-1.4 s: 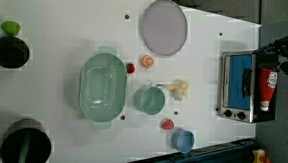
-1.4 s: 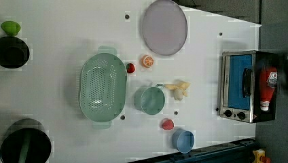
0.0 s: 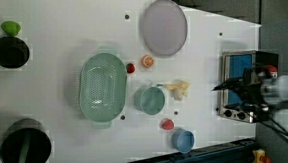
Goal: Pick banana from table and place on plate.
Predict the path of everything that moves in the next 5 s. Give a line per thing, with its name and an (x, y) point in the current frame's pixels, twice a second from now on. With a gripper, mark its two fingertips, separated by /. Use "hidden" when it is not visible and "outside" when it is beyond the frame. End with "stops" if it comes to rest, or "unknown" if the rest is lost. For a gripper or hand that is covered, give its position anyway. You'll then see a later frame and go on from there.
peeled toy banana: (178, 90) (178, 90) (178, 90) (177, 90) (176, 88) (187, 87) (212, 90) (219, 82) (202, 61) (185, 44) (174, 37)
black two-finger gripper: (212, 90)/(224, 107) (196, 84)/(207, 99) (186, 77)/(196, 91) (174, 81)/(185, 93) (171, 83)/(180, 90) (184, 84)/(191, 89) (209, 86)/(218, 92) (215, 78)/(225, 84) (199, 57)/(208, 62) (182, 39)/(191, 43) (173, 32)/(180, 37)

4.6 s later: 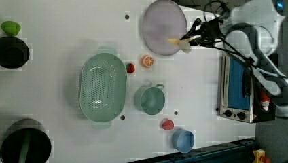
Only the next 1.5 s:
peeled toy banana: (183, 44) (173, 36) (168, 32) (167, 32)
black two-finger gripper: (180, 39)/(189, 43) (172, 30)/(180, 37) (174, 23)/(184, 36) (184, 24)/(196, 41)

